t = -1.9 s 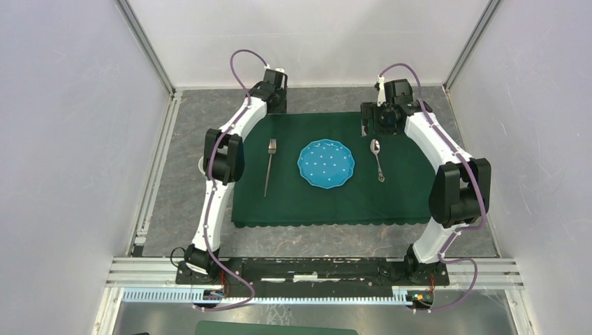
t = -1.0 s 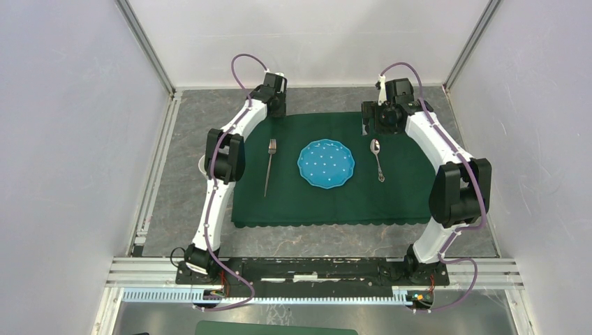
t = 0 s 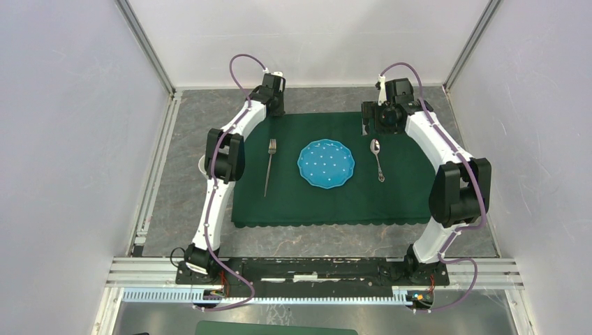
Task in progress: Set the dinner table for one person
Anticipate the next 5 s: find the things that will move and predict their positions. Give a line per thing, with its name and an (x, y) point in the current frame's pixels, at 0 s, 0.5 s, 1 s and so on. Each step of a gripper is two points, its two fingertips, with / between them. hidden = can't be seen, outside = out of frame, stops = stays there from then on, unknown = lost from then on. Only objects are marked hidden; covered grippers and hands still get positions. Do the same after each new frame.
table knife with pink handle: hidden hidden hidden hidden hidden (275, 84) (279, 61) (302, 77) (332, 106) (363, 135) (365, 169)
robot's left gripper: (275, 112)/(280, 112) (277, 111)/(281, 111) (278, 110)/(280, 110) (277, 110)/(279, 110) (275, 109)/(277, 108) (274, 82)/(276, 82) (276, 53)/(277, 53) (309, 68)/(311, 68) (340, 100)/(341, 100) (366, 130)/(367, 130) (367, 165)/(368, 165)
robot's right gripper: (363, 133)/(386, 132) (363, 131)/(386, 130) (362, 130)/(386, 129) (362, 130)/(386, 129) (362, 128)/(386, 127) (362, 127)/(386, 126) (362, 128)/(385, 126) (361, 122)/(384, 121) (369, 107)/(393, 108) (378, 96)/(404, 98) (379, 102)/(405, 106)

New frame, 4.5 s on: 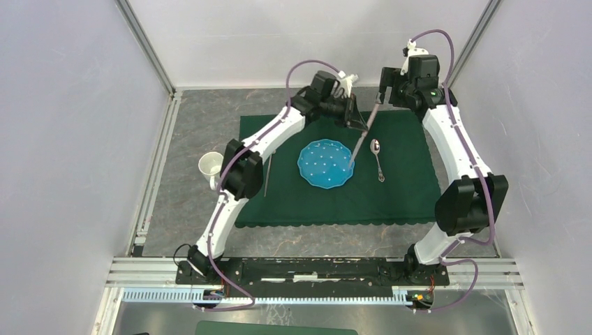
table knife with pink handle: (364, 135) (365, 169) (367, 193) (358, 206) stops
robot's left gripper: (366, 129)/(367, 129) (367, 165)/(368, 165) (372, 189)/(373, 189) (362, 204)/(363, 205) (362, 204)/(364, 206) (354, 189)/(368, 203) (317, 131)/(337, 137) (296, 111)/(317, 112) (282, 109)/(303, 107) (278, 109)/(299, 106) (277, 109)/(297, 106)
robot's right gripper: (378, 96)/(404, 98) (379, 102)/(405, 105) (380, 107)/(405, 111) (379, 113)/(404, 117) (379, 113)/(404, 117) (378, 116)/(403, 117) (368, 144)/(390, 143) (361, 182)/(384, 180) (343, 197)/(363, 186) (353, 204)/(372, 193) (358, 203)/(374, 189)

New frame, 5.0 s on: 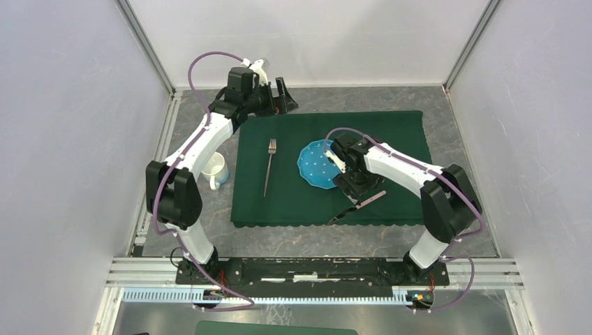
robot's right gripper: (359, 203)/(375, 189) (362, 208)/(376, 194) (360, 208)/(371, 195) (360, 210)/(370, 198) (356, 208)/(365, 197) (355, 206)/(363, 194) stops

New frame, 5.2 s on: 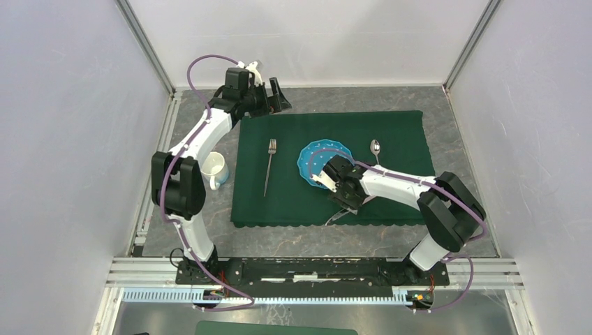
table knife with pink handle: (352, 207) (352, 207) (353, 206) (355, 204) (357, 204) (358, 205) (351, 199) (345, 195) (354, 167) (367, 149) (381, 148)
robot's right gripper: (354, 209)/(361, 197) (355, 211)/(361, 199) (355, 209)/(360, 201) (355, 206)/(358, 201) (355, 205)/(357, 202) (356, 203)/(356, 203) (356, 203)/(356, 203) (343, 194)/(343, 194) (349, 174)/(349, 174) (370, 147)/(370, 147) (382, 143)/(382, 143)

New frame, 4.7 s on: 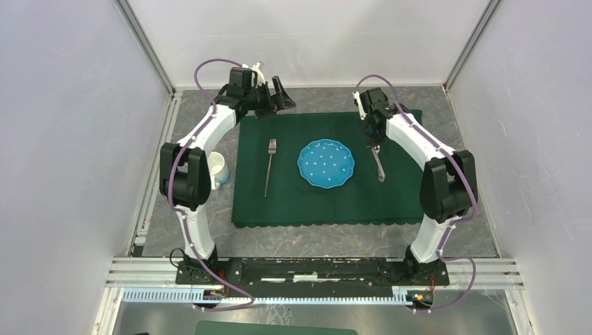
table knife with pink handle: (373, 146) (387, 149) (384, 152) (386, 154) (388, 155) (390, 151) (392, 152) stops
robot's right gripper: (373, 145)/(373, 145) (387, 146)/(387, 146) (384, 148)/(384, 148) (386, 152)/(386, 152) (388, 155)/(388, 155) (390, 150)/(390, 150) (392, 151)/(392, 151) (393, 153)/(393, 153) stops

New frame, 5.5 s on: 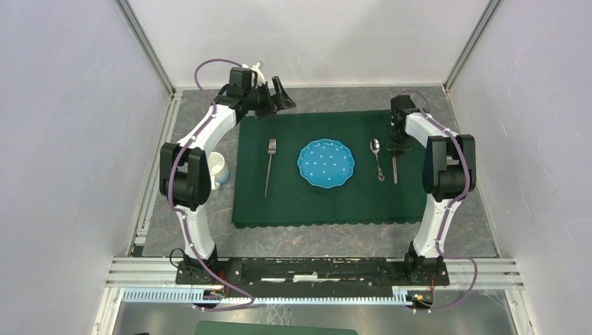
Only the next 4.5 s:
robot's right gripper: (394, 155)/(394, 155) (393, 155)/(393, 155) (392, 153)/(392, 153) (391, 149)/(391, 149) (389, 151)/(389, 151) (383, 151)/(400, 151) (382, 152)/(400, 151) (386, 152)/(404, 151) (395, 152)/(413, 151) (395, 151)/(414, 150)

